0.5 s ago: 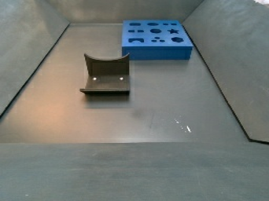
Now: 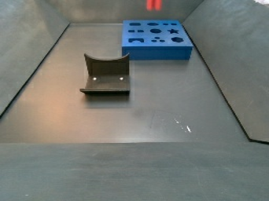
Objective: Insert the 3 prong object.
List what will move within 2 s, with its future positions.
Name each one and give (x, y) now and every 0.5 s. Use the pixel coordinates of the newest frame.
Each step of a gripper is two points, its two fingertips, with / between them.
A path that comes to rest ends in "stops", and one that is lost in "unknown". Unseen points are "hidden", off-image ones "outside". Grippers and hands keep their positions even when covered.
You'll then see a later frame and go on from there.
red three-prong object: (154, 1) (163, 13) (164, 19) (162, 22) (161, 25)
robot gripper: outside (154, 10)/(175, 12) (154, 18)/(175, 19) (152, 20)/(173, 22) (152, 24)/(172, 26)

